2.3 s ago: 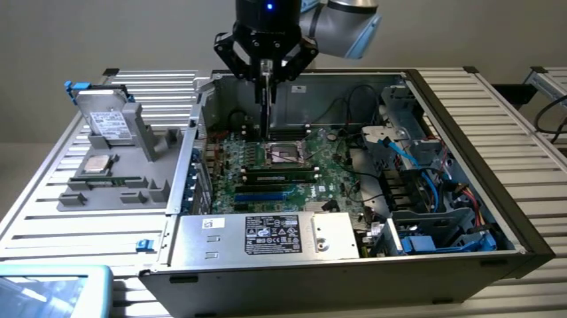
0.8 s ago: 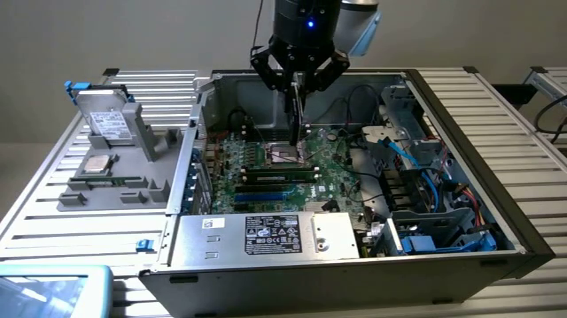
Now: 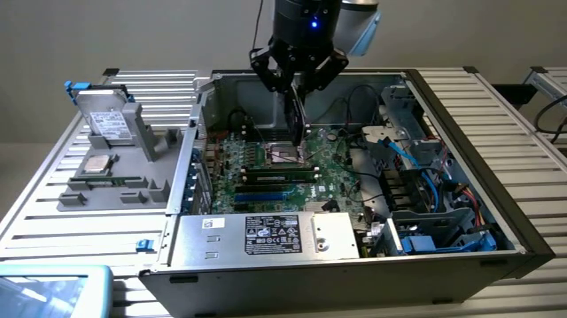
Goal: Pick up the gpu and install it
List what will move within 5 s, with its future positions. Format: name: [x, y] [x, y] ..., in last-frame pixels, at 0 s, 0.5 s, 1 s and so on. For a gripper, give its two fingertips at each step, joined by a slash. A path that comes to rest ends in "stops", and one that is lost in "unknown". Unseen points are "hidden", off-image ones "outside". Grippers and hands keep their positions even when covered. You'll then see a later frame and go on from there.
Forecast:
graphics card: [292, 110] [291, 109] [290, 109] [289, 108] [287, 108] [286, 108] [285, 108] [283, 108] stops
gripper: [296, 106]/[285, 107] [295, 107]/[284, 108] [294, 106]/[283, 108] [292, 107]/[282, 109] [291, 107]/[282, 110] [290, 107]/[281, 111] [289, 108]/[281, 112] [288, 109]/[280, 114] [287, 110]/[280, 115] stops

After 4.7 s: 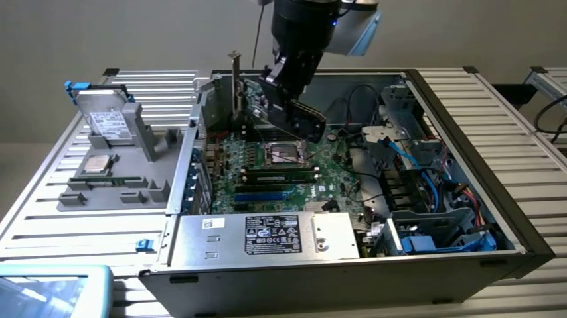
graphics card: [280, 110] [281, 111] [281, 113] [282, 114] [283, 116] [285, 118] [286, 120] [286, 122] [287, 123] stops
gripper: [286, 112]/[281, 117] [286, 113]/[281, 119] [286, 114]/[282, 120] [287, 115]/[284, 121] [290, 116]/[288, 123] [293, 116]/[292, 123] [293, 118]/[294, 125] [294, 120]/[295, 127] [295, 123]/[296, 130] stops

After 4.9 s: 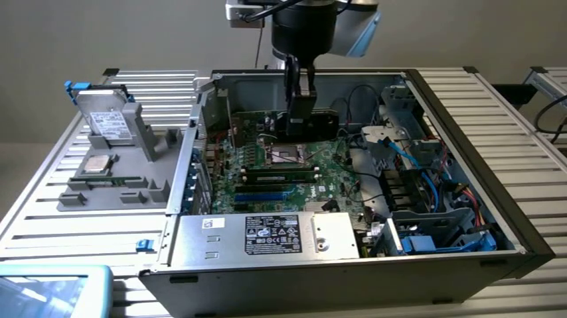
graphics card: [284, 125] [282, 127] [280, 128] [279, 129] [278, 131] [277, 134] [275, 138] [273, 142] [270, 144] [267, 146] [265, 147]
gripper: [293, 124]/[294, 131] [290, 126]/[291, 132] [289, 126]/[289, 133] [288, 126]/[289, 133] [288, 128]/[288, 135] [286, 132]/[287, 139] [285, 136]/[286, 143] [283, 140]/[283, 148] [279, 143]/[280, 150] [277, 144]/[277, 151] [274, 144]/[274, 152]

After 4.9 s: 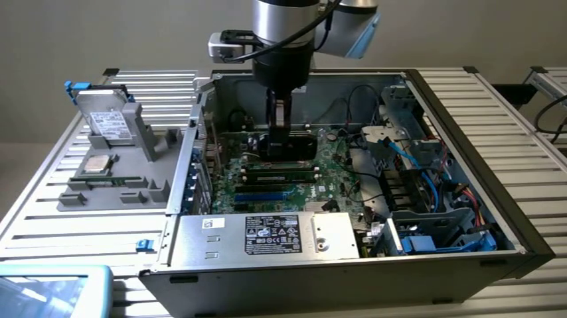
graphics card: [265, 147] [265, 151] [265, 155] [265, 159] [265, 163] [264, 166] [263, 169] [262, 172] [261, 176] [260, 178] [258, 180]
gripper: [275, 144]/[275, 151] [274, 147]/[274, 154] [274, 148]/[274, 156] [274, 152]/[274, 160] [274, 158]/[275, 166] [274, 163]/[275, 170] [274, 166]/[274, 174] [273, 169]/[273, 177] [271, 172]/[271, 181] [269, 175]/[269, 183] [267, 177]/[267, 185]

